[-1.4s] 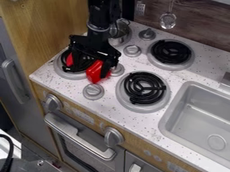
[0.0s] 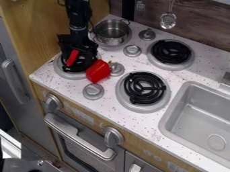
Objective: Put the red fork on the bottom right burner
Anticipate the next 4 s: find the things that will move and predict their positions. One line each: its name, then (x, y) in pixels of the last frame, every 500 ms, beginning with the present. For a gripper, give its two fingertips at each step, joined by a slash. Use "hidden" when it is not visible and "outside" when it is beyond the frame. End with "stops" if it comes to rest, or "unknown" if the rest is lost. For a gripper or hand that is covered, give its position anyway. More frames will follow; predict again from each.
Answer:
red fork: (72, 58) (73, 58) (74, 59) (91, 48) (105, 84) (110, 104) (127, 101) (142, 99) (142, 101)
small steel pot: (111, 33) (111, 33) (111, 33) (125, 32) (129, 32) stops
black robot gripper: (66, 61)/(88, 66) (67, 62)/(84, 65) (69, 63)/(79, 64) (85, 50)/(97, 52) (97, 85)/(110, 92) (103, 106)/(115, 113) (120, 102)/(131, 110) (132, 100)/(147, 106) (124, 92)/(146, 103)

